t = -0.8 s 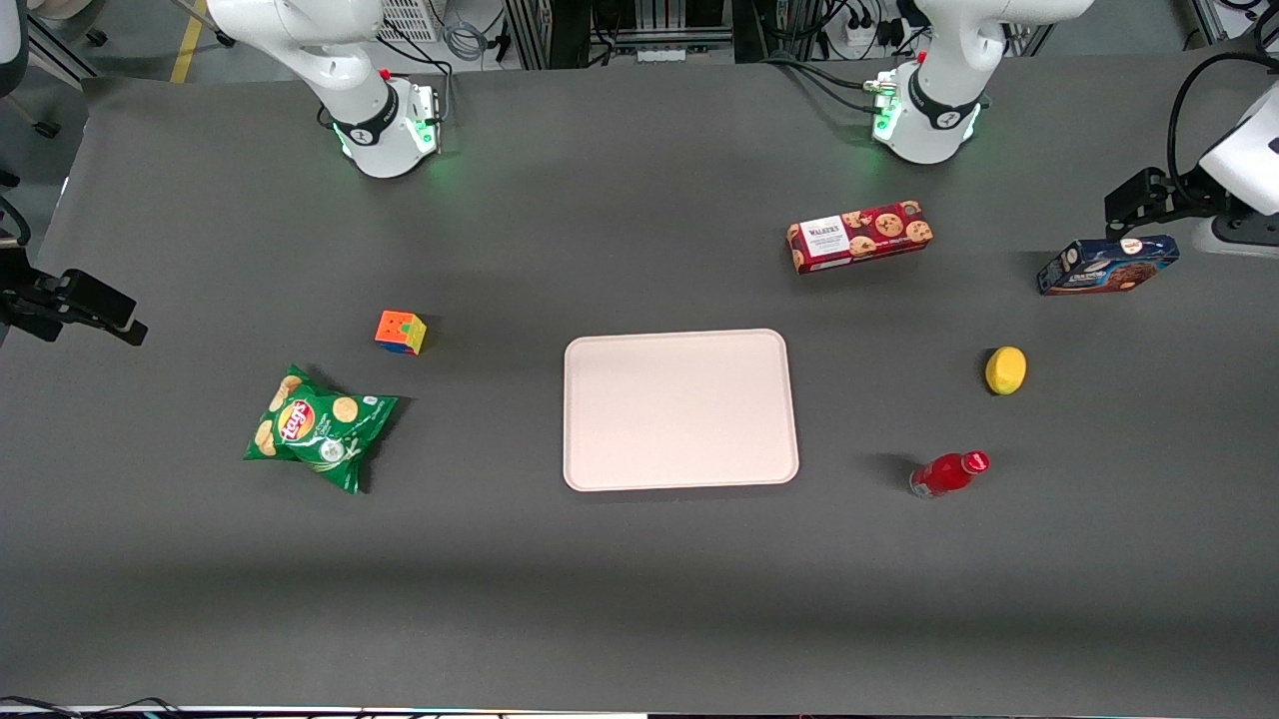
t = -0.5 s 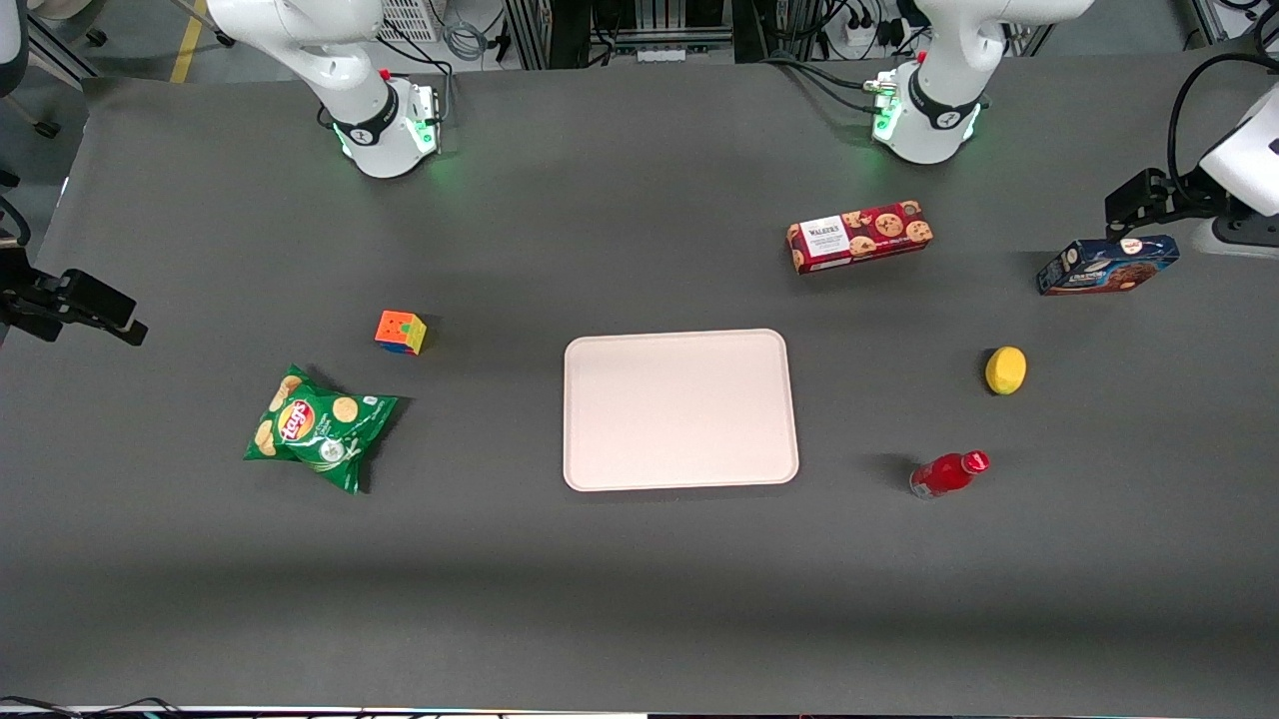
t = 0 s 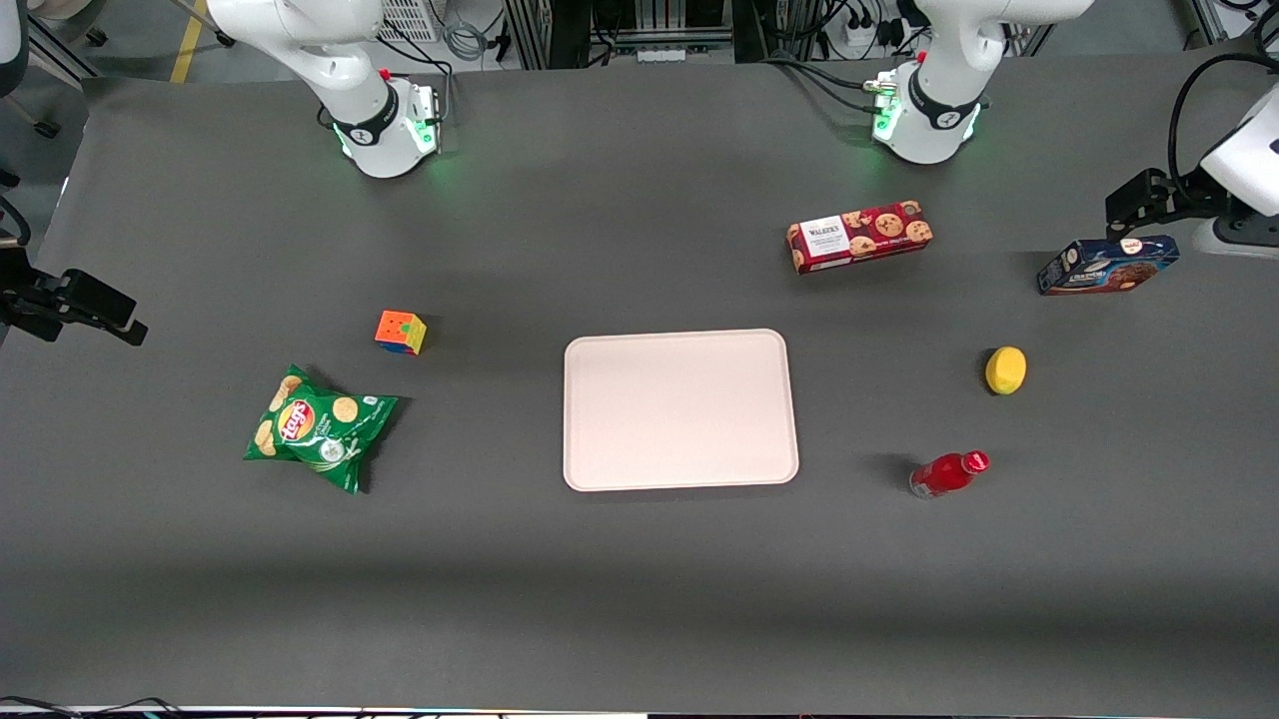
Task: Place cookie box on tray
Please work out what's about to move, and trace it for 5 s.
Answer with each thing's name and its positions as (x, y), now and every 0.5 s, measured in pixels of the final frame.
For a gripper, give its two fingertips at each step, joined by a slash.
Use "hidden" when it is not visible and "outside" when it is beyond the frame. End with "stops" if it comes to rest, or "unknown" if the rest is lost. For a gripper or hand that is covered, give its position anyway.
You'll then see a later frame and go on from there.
blue cookie box: (1107, 266) (1107, 266) (1107, 266) (1107, 266) (1107, 266) (1107, 266) (1107, 266) (1107, 264) (1106, 264) (1137, 275) (1185, 204)
right gripper: (1107, 224)/(1109, 240) (1111, 222)/(1112, 238) (1122, 219)/(1124, 234) outside (1153, 254)/(1165, 264) (1144, 251)/(1158, 261) (1131, 256)/(1147, 266) (1123, 258)/(1137, 268) (1126, 253)/(1137, 261) (1161, 269)/(1171, 277) (1209, 213)/(1219, 224)

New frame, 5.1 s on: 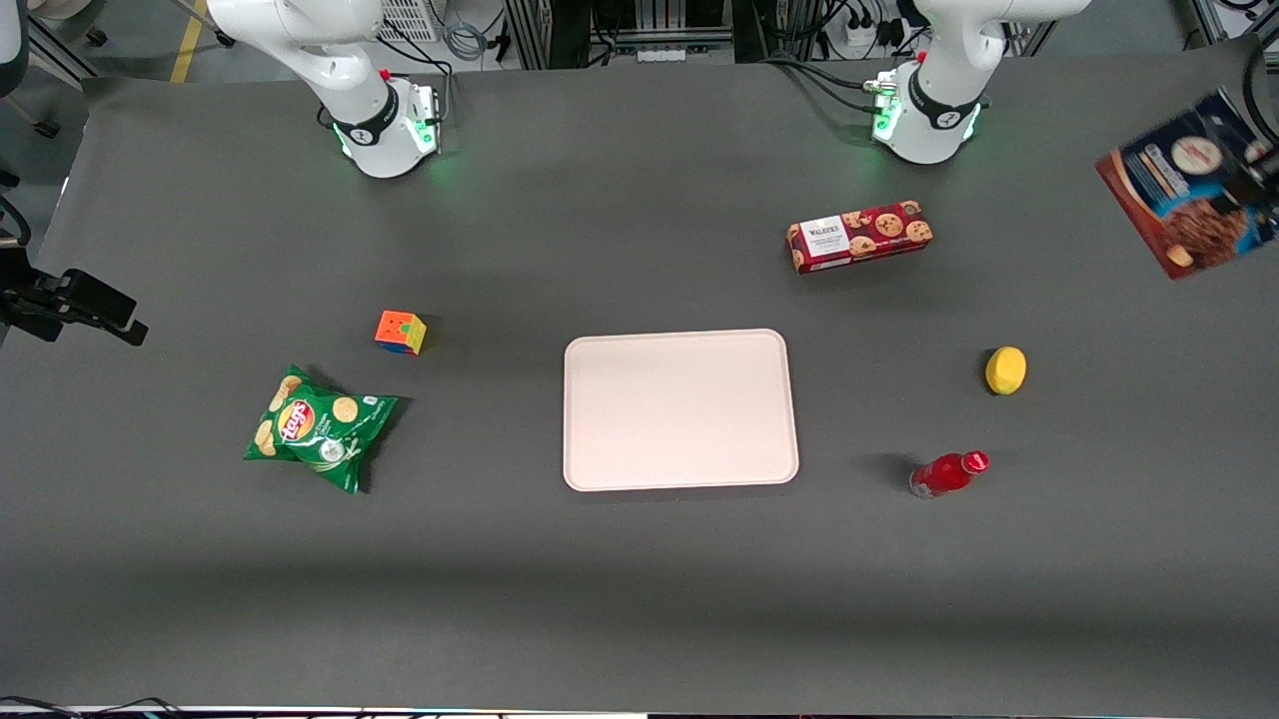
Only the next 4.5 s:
blue cookie box: (1195, 186) (947, 250) (810, 332) (779, 393) (776, 408) stops
right gripper: (1219, 198)/(1229, 210) (948, 255)/(965, 261) (802, 335)/(821, 338) (770, 390)/(788, 392) (766, 402)/(785, 404) (759, 408)/(790, 412) (817, 368)/(852, 377) (1046, 225)/(1063, 240) (1179, 151)/(1180, 169) (1137, 190)/(1137, 206)

